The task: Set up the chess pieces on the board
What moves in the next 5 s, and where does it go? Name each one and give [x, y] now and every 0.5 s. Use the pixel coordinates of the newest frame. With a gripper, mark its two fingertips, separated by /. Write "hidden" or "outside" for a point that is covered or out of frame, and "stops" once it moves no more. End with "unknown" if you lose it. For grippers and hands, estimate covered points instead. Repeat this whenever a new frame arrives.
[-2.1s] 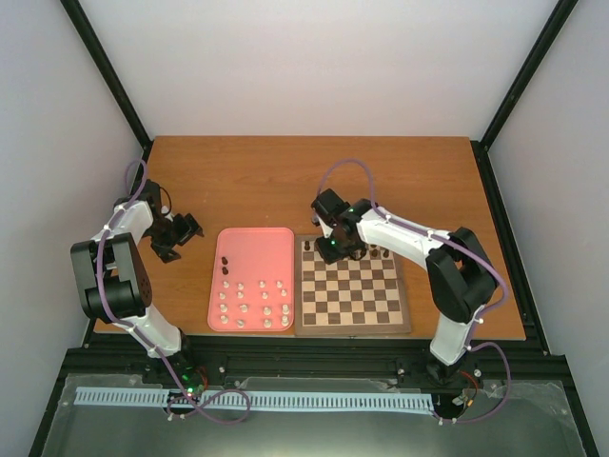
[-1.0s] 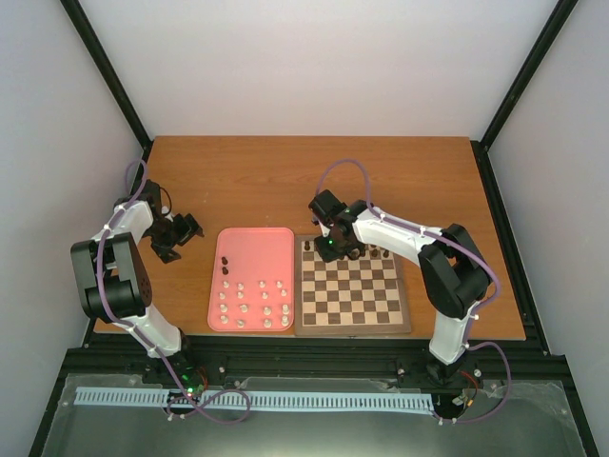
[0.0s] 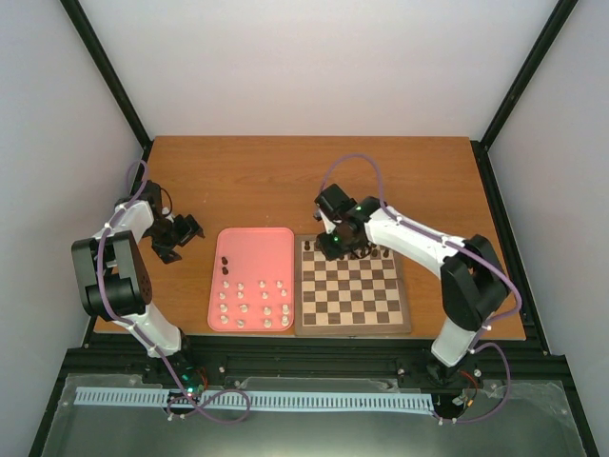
robot's right gripper: [325, 253]/[335, 249] [273, 220]/[283, 214] [225, 257]/[233, 250] [222, 265]/[230, 258] [218, 262]/[225, 256] [223, 257]/[224, 256] [238, 239]/[239, 237] [305, 243]/[307, 242] [316, 253]/[318, 252] stops

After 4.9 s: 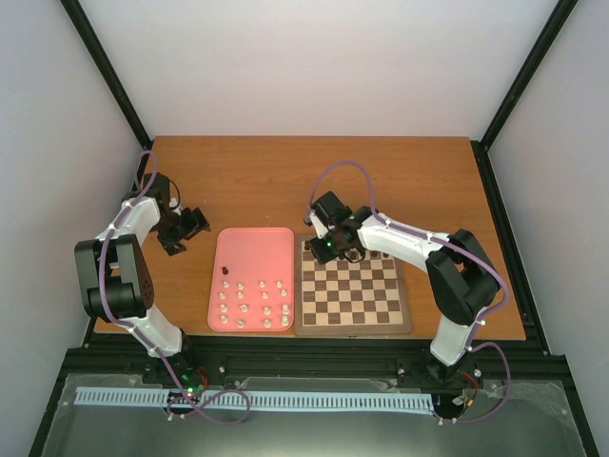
robot's right gripper: [317, 254]/[319, 253] [317, 253]/[320, 252] [317, 253]/[321, 251] [317, 252]/[322, 250] [316, 253]/[321, 251] [313, 252]/[318, 250] [312, 253]/[320, 249] [314, 245]/[323, 240] [274, 224]/[287, 215] [220, 271]/[230, 259] [222, 278]/[231, 269]

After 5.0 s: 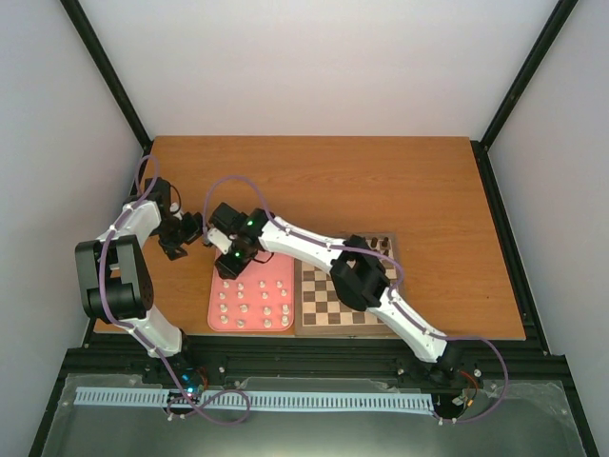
robot's right gripper: [222, 277]/[231, 268] [224, 274]/[231, 267] [223, 271]/[229, 266] [226, 267]/[228, 266] [244, 239]/[245, 238] [302, 247]/[303, 246] [306, 251]/[308, 250] [307, 255]/[309, 254] stops

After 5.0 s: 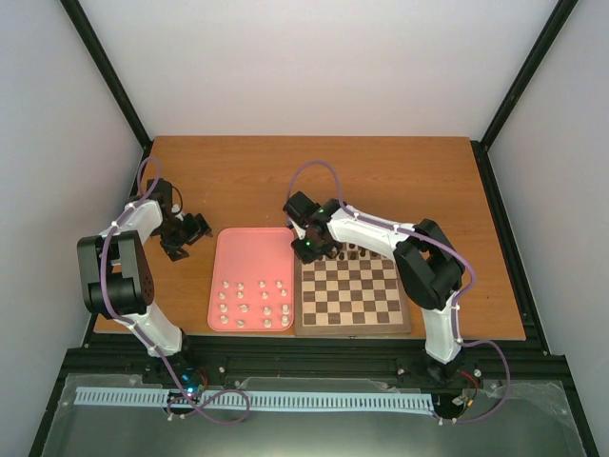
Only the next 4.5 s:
robot's right gripper: [306, 256]/[311, 253] [304, 248]/[313, 243] [310, 271]/[319, 266] [312, 273]/[324, 266] [310, 270]/[322, 262] [308, 266]/[320, 259] [313, 252]/[327, 244] [337, 226]/[357, 220] [316, 235]/[333, 229] [309, 256]/[325, 249]

